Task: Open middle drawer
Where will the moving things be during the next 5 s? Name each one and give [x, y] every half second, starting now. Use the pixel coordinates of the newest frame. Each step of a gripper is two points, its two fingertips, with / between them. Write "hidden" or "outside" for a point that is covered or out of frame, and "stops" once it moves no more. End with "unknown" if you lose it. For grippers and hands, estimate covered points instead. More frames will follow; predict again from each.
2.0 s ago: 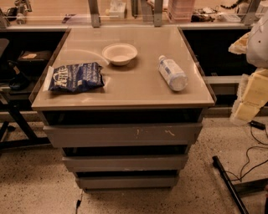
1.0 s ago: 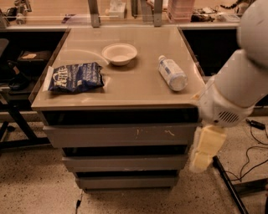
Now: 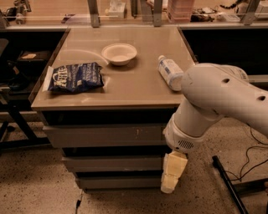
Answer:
robot gripper: [166, 191]/[163, 132] [154, 204]/[158, 149] [148, 209]/[155, 158] [146, 210]/[154, 161] [144, 208]/[153, 163] [142, 204]/[152, 163] [142, 198]/[152, 159] [145, 192]/[154, 155] [146, 188]/[156, 153] stops

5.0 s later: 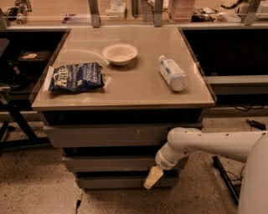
grey drawer: [125, 160] [125, 162] [125, 165] [125, 169] [125, 171] [125, 171] [125, 171] [125, 171] [125, 171] [126, 173] [126, 175]
robot gripper: [147, 187]/[157, 153] [149, 192]/[158, 157] [153, 198]/[160, 161] [159, 206]/[165, 167] [165, 212]/[169, 171] [166, 212]/[170, 171] [163, 210]/[166, 168] [157, 205]/[161, 166] [154, 206]/[159, 168] [157, 212]/[161, 174] [159, 212]/[162, 178]

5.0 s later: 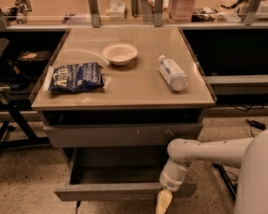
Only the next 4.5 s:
grey drawer: [126, 175] [126, 178] [126, 182] [126, 186] [126, 188] [126, 189] stops
robot gripper: [159, 212]/[162, 178] [164, 212]/[167, 185] [170, 212]/[171, 192] [175, 212]/[175, 200] [177, 212]/[176, 201] [178, 212]/[178, 201] [184, 212]/[184, 208] [188, 212]/[187, 212] [193, 212]/[192, 212] [199, 212]/[198, 212]

